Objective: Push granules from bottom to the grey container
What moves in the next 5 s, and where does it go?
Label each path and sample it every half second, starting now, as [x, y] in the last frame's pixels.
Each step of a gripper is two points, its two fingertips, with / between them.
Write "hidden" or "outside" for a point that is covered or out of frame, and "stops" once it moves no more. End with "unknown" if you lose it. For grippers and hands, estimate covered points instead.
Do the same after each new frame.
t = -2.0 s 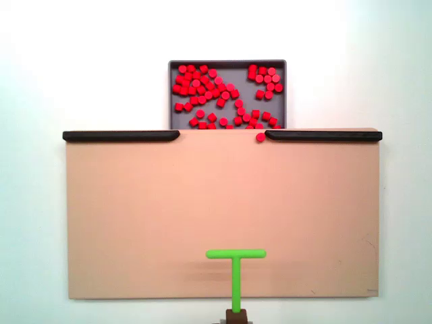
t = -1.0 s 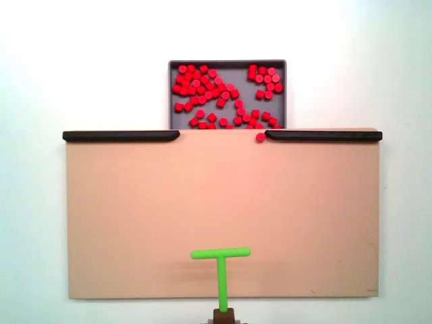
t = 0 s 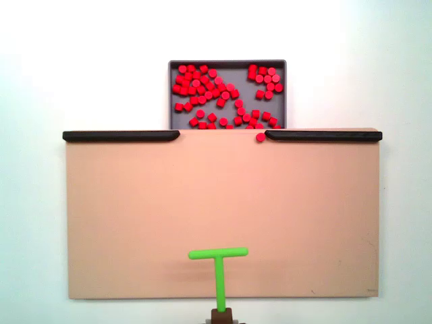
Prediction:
green T-shaped pusher with brown handle: [220, 293] [217, 293] [217, 283] [231, 254] [240, 234] [242, 224] [242, 218] [242, 212] [242, 208] [243, 201] [243, 192]
black robot gripper: [209, 321]/[235, 320] [206, 321]/[233, 320] [206, 310]/[233, 310] [219, 278]/[244, 278] [229, 256]/[252, 256] [232, 246]/[255, 246] [232, 239]/[255, 239] [232, 232]/[255, 232] [232, 228]/[255, 228] [233, 221]/[256, 220] [233, 212]/[256, 212]

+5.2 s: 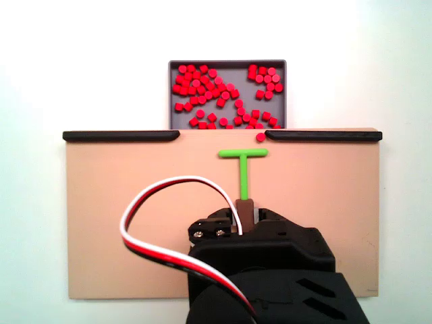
green T-shaped pusher with brown handle: [244, 190] [244, 186] [244, 182] [244, 178] [241, 175] [235, 172] [233, 168] [232, 163] [231, 155] [229, 194] [227, 246]
red cylindrical granule: [261, 138] [261, 138] [262, 125] [263, 113] [263, 105] stops
black robot gripper: [234, 209]/[257, 209] [234, 206]/[257, 206] [234, 201]/[256, 202] [233, 197]/[255, 198] [230, 193]/[252, 194] [225, 190]/[247, 191] [222, 187]/[244, 187] [221, 181]/[243, 182] [220, 174]/[242, 174] outside outside

